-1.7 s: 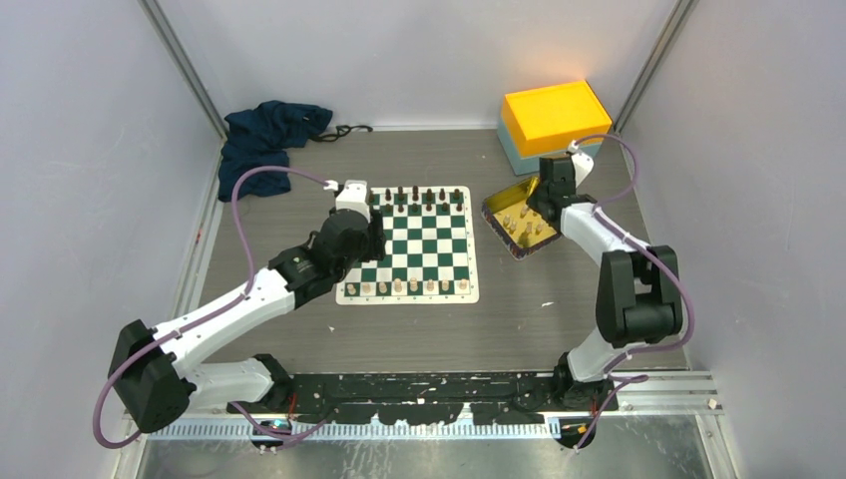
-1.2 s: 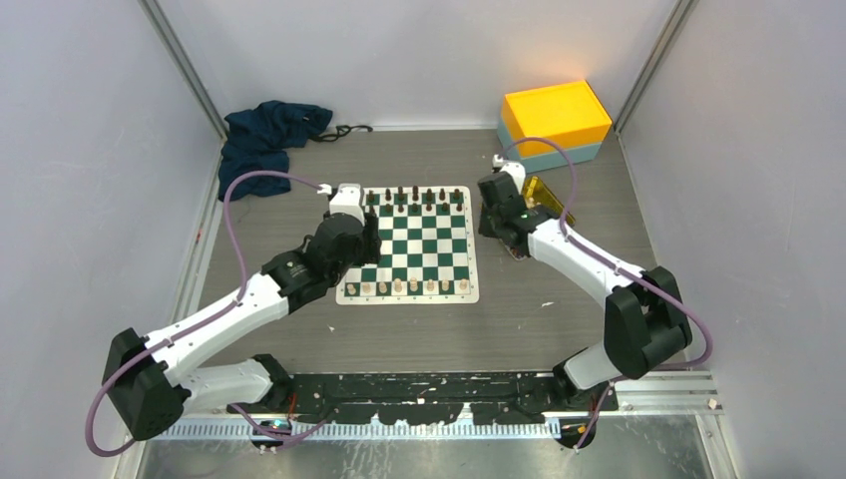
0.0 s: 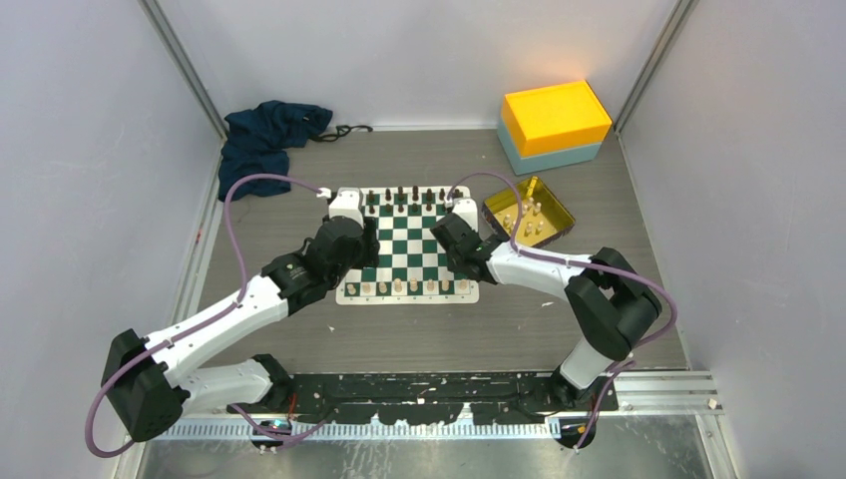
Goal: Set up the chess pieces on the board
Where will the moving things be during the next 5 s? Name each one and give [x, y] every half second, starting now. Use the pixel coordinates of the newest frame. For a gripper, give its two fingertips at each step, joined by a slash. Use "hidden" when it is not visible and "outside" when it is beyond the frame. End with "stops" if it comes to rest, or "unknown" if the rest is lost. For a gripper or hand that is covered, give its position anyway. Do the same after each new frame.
robot's left gripper: [357, 242]/[377, 243] [357, 242]/[377, 243] [357, 242]/[377, 243] [356, 242]/[378, 243] [356, 242]/[378, 243] [354, 243]/[381, 245] [356, 242]/[388, 245] [360, 235]/[395, 238] stops
robot's right gripper: [457, 259]/[461, 259] [458, 264]/[463, 263] [458, 266]/[462, 266] [455, 267]/[465, 266] [454, 259]/[466, 258] [488, 193]/[501, 195] [525, 195]/[538, 199] [534, 200]/[546, 205] [533, 205]/[544, 209] stops

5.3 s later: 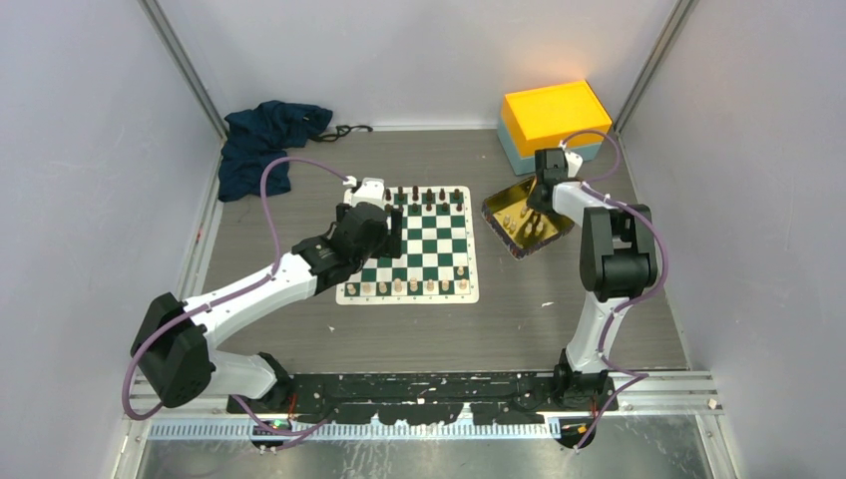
robot's left gripper: [363, 233]/[397, 237] [361, 230]/[396, 233] [351, 235]/[385, 236] [346, 238]/[380, 239] stops
robot's right gripper: [538, 207]/[542, 209] [538, 197]/[542, 199] [484, 211]/[488, 211] [455, 244]/[460, 243] [446, 260]/[451, 260] [440, 267]/[445, 266] stops

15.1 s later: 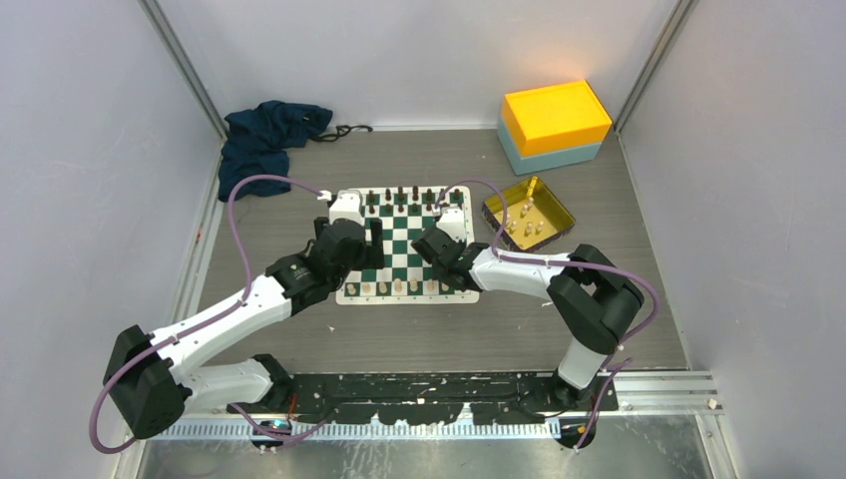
robot's right gripper: [444, 267]/[448, 267] [445, 267]/[448, 266] [446, 267]/[450, 266] [442, 268]/[452, 266] [440, 266]/[450, 264] [442, 241]/[452, 240] [508, 207]/[527, 213] [521, 222]/[537, 228] [524, 224]/[539, 231] [524, 225]/[537, 231] [529, 226]/[533, 227]

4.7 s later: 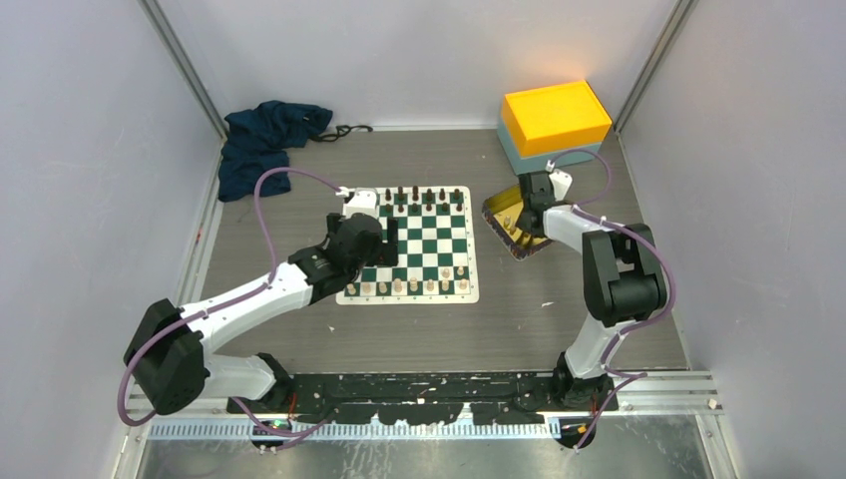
robot's left gripper: [354, 241]/[393, 244] [354, 240]/[393, 244] [351, 237]/[391, 239] [339, 242]/[379, 242] [332, 248]/[371, 246] stops
robot's right gripper: [528, 225]/[535, 229] [528, 222]/[532, 224] [525, 203]/[529, 205] [468, 227]/[472, 227] [429, 252]/[433, 252] [425, 256]/[429, 256] [426, 260]/[430, 259] [428, 263]/[432, 262] stops

